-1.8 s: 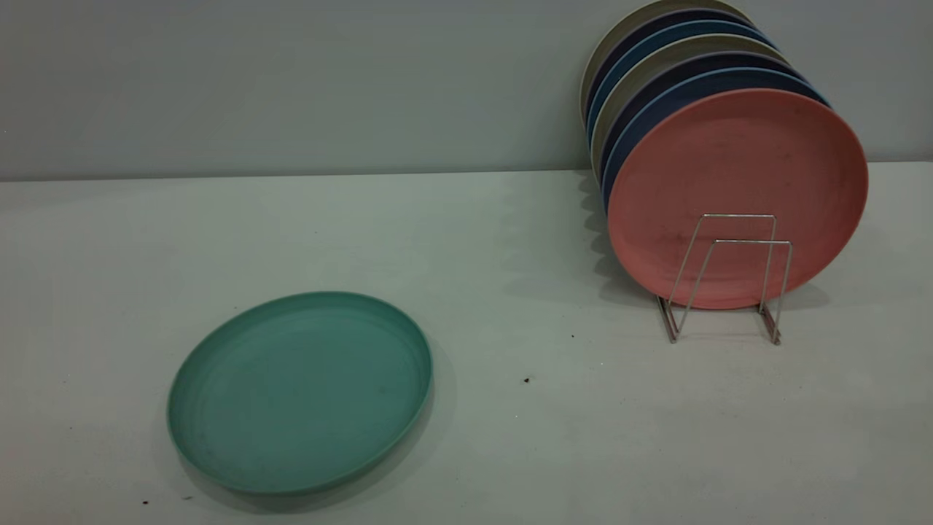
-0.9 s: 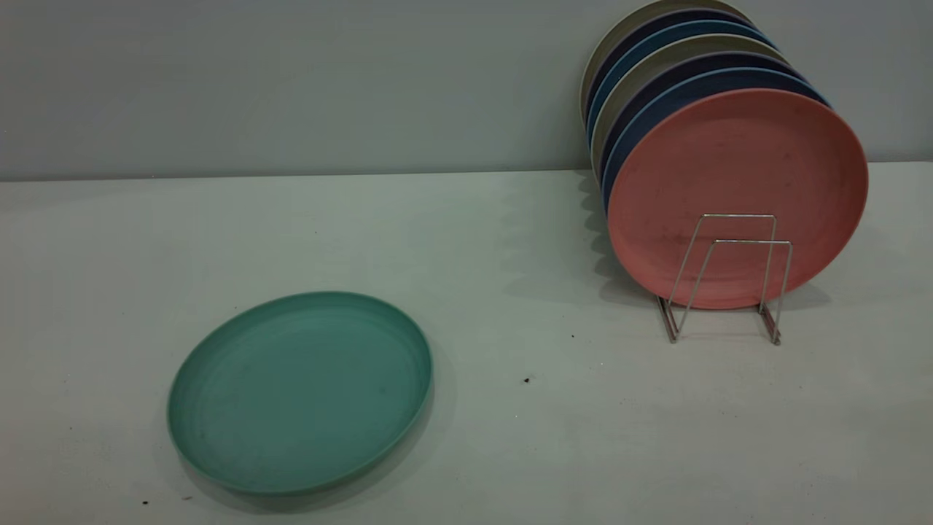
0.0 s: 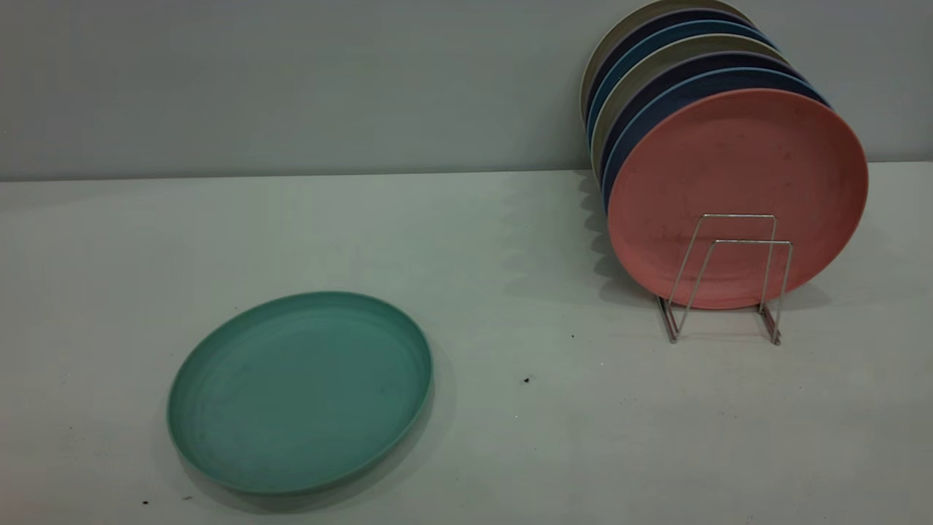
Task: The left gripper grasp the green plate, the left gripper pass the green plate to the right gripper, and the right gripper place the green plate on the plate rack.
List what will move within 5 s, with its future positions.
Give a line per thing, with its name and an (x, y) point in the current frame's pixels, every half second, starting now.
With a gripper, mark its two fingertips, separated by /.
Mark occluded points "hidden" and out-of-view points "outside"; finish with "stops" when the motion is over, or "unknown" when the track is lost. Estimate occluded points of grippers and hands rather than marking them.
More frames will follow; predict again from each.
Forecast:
green plate: (300, 391) (300, 391) (300, 391) (300, 391) (300, 391) (300, 391) (305, 393) (313, 374) (323, 341) (336, 313) (351, 287)
robot's left gripper: outside outside outside (40, 242)/(110, 232) (130, 325)/(184, 325) (174, 388)/(227, 381) (198, 397)/(223, 392) (214, 387)/(217, 387) (231, 291)/(232, 291) (250, 272)/(251, 272) (273, 247)/(274, 247)
robot's right gripper: outside outside (925, 24)/outside (690, 148)/(735, 158) (563, 271)/(612, 276) (562, 265)/(611, 270) (563, 261)/(612, 265) (559, 263)/(607, 269) (498, 254)/(540, 264) (477, 254)/(516, 267) (461, 240)/(500, 259)

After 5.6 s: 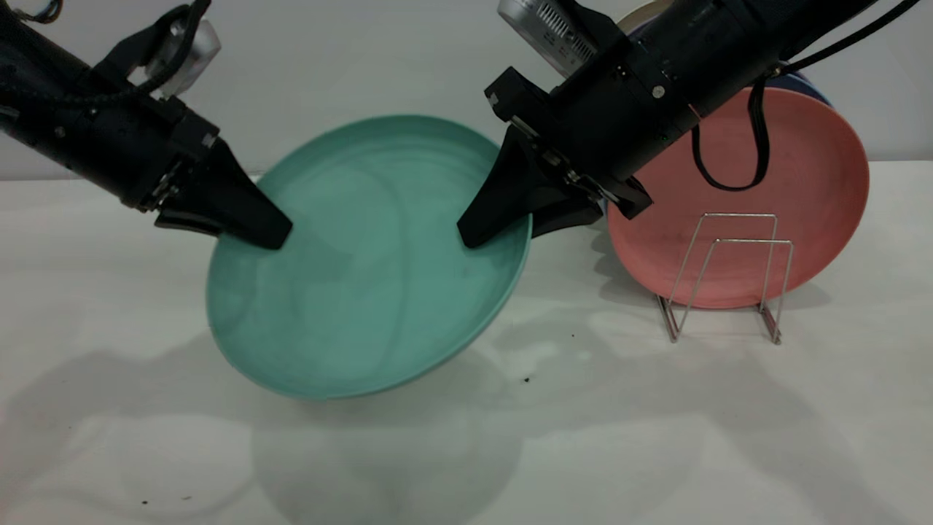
green plate: (369, 257) (363, 257) (402, 280) (531, 160) (746, 80) (747, 95) (748, 110) (749, 133) (750, 167) (751, 201) (752, 222)
robot's left gripper: (279, 240)/(285, 237) (278, 239)/(310, 217) (279, 192)/(302, 170) (237, 148)/(259, 125) (237, 148)/(259, 125) (237, 148)/(259, 125) (237, 147)/(259, 125) (236, 147)/(259, 125) (237, 148)/(259, 125) (223, 125)/(246, 94) outside
robot's right gripper: (467, 234)/(476, 239) (470, 235)/(477, 238) (495, 245)/(501, 246) (598, 77)/(598, 70) outside (811, 17)/(812, 9) (804, 44)/(805, 37) (804, 50)/(806, 40) (801, 69)/(806, 43) outside outside

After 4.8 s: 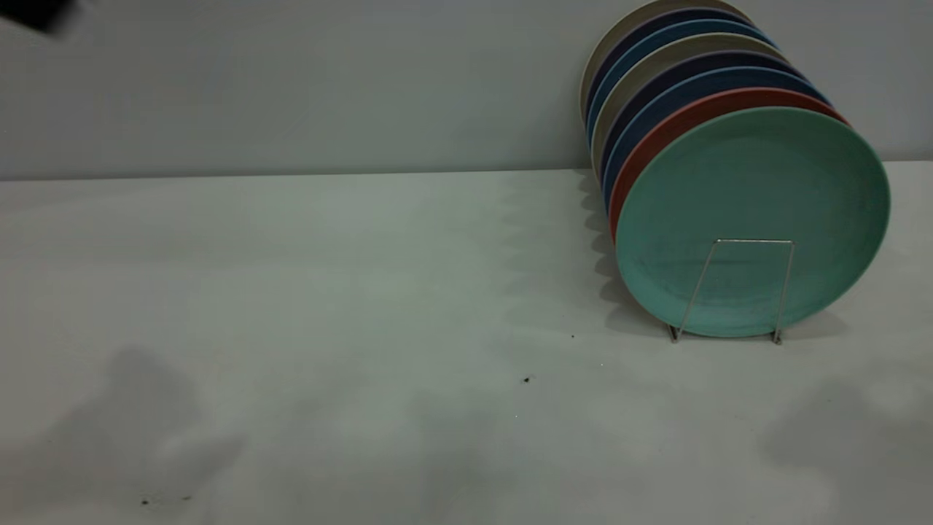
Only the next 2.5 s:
robot's left gripper: (64, 17)/outside outside outside outside outside outside

